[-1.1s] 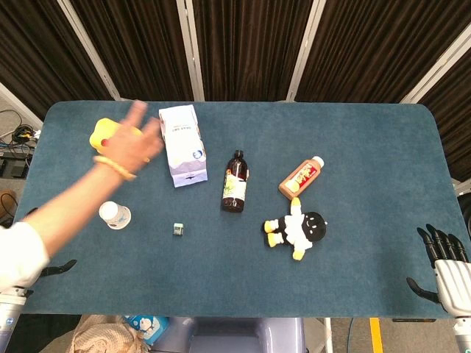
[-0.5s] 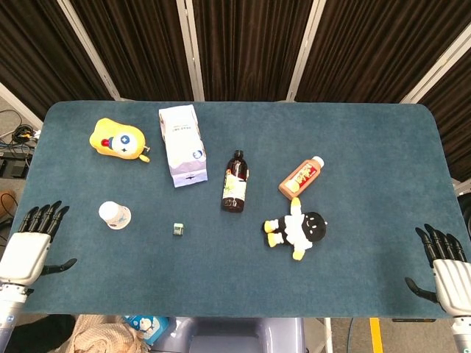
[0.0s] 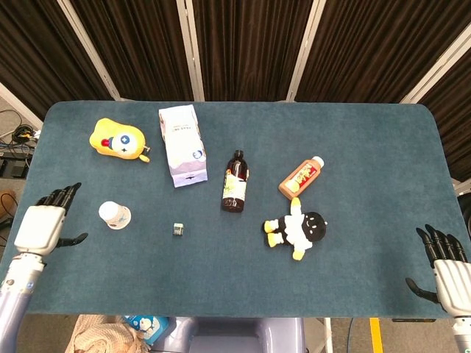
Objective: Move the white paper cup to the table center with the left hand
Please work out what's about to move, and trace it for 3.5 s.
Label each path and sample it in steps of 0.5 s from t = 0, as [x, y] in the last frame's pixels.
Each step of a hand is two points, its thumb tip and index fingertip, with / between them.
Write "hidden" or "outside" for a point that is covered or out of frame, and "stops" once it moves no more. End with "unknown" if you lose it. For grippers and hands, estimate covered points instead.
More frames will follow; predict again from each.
white paper cup: [115, 215] [115, 215] [115, 215] [127, 213] [166, 219] [183, 228] stops
left robot hand: [88, 235]/[81, 183] [107, 224]/[105, 185] [110, 222]/[107, 196] [121, 220]/[119, 196] [158, 227]/[160, 203] [175, 237]/[179, 211] [160, 240]/[166, 194] [98, 244]/[93, 193]

